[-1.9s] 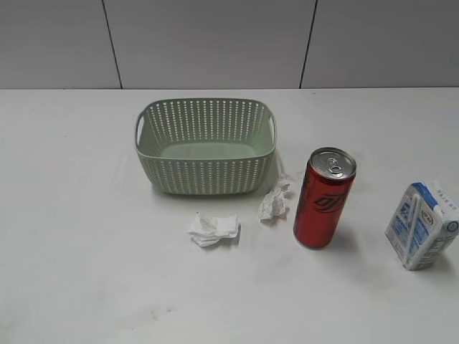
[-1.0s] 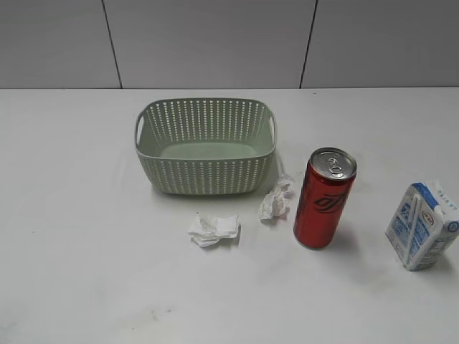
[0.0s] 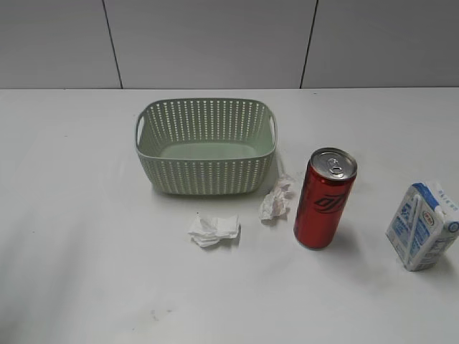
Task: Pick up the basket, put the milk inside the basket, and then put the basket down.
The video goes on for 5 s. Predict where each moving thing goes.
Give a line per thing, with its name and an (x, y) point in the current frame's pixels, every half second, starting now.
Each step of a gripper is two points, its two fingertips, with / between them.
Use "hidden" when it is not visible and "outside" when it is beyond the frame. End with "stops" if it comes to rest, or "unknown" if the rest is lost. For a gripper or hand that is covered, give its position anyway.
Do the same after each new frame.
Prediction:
green plastic basket: (206, 146) (206, 146) (206, 146) (206, 146) (206, 146) (211, 143) (204, 116) (179, 143) (139, 198) (131, 206) (132, 204)
robot's left gripper: outside (21, 49)/(65, 44) (105, 99)/(144, 97) (125, 135)/(160, 134) (131, 151)/(158, 149) (155, 148)/(156, 148) (142, 123)/(143, 123) (107, 145)/(107, 145) (54, 206)/(54, 206) (55, 211)/(56, 211) (55, 210)/(56, 210)
robot's right gripper: outside outside outside outside outside outside outside outside outside outside (379, 195)/(397, 194)

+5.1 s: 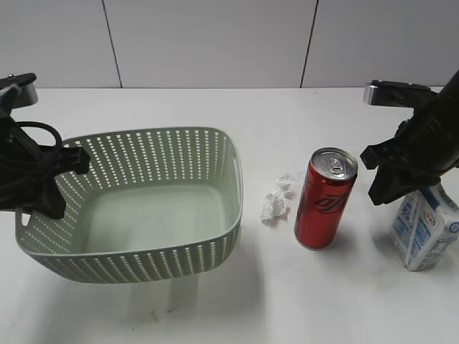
green plastic basket: (132, 204) (131, 205) (130, 208) (129, 212) (141, 234) (141, 234) (143, 236) (150, 247) (157, 258) (160, 261) (162, 259)
robot's left gripper: (55, 210)/(56, 210) (54, 210)/(55, 210) (50, 212)/(51, 212) (51, 215)/(52, 215) (65, 236)/(65, 236) (65, 236)/(66, 236) (64, 238)/(65, 238) (66, 244)/(67, 244) (84, 249)/(85, 249) (79, 259)/(79, 259) (81, 256)/(82, 256)
robot's right gripper: (380, 203)/(386, 203) (410, 160)/(411, 160) outside outside outside outside (208, 19)/outside outside outside (418, 217)/(458, 205) (405, 239)/(442, 227)

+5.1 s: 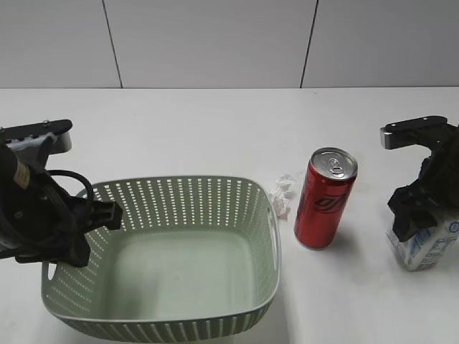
green plastic basket: (162, 259) (162, 259) (159, 260) (158, 260) (163, 256) (166, 252) (164, 258) (166, 255) (158, 248) (145, 226) (154, 190)
blue and white milk carton: (422, 226) (437, 216) (441, 194) (387, 171) (263, 172) (214, 214) (201, 232) (200, 229) (192, 222) (178, 202) (183, 169)
robot's left gripper: (81, 256)/(82, 256) (81, 256)/(82, 256) (79, 253)/(80, 253) (77, 257)/(78, 257) (84, 245)/(84, 245) (87, 246)/(87, 246) (84, 250)/(85, 250) (85, 246)/(86, 246) (82, 244)/(82, 244) (54, 231)/(54, 231) (54, 176)/(55, 176)
robot's right gripper: (406, 238)/(440, 227) (426, 231)/(449, 224) outside (392, 155)/(418, 145) (218, 184)/(242, 168) (194, 225)/(217, 208) (182, 223)/(227, 189) (329, 109)/(376, 92) outside outside outside

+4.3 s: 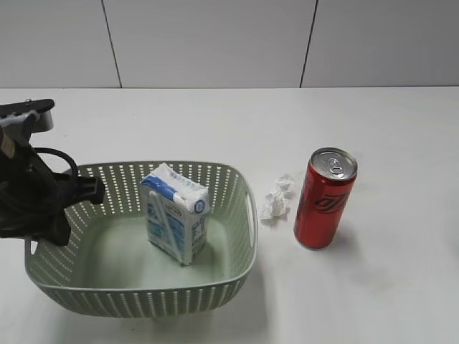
green plastic basket: (142, 239) (151, 203) (159, 168) (168, 149) (178, 152) (187, 156) stops
blue and white milk carton: (176, 214) (181, 181) (186, 148) (192, 132) (199, 137) (207, 141) stops
robot's left gripper: (61, 236)/(62, 236) (49, 199)/(49, 199) (70, 145)/(71, 145) (109, 148)/(110, 147) (119, 145)/(120, 145) (125, 143)/(137, 142) (97, 130)/(138, 125) outside/(34, 103) outside outside outside

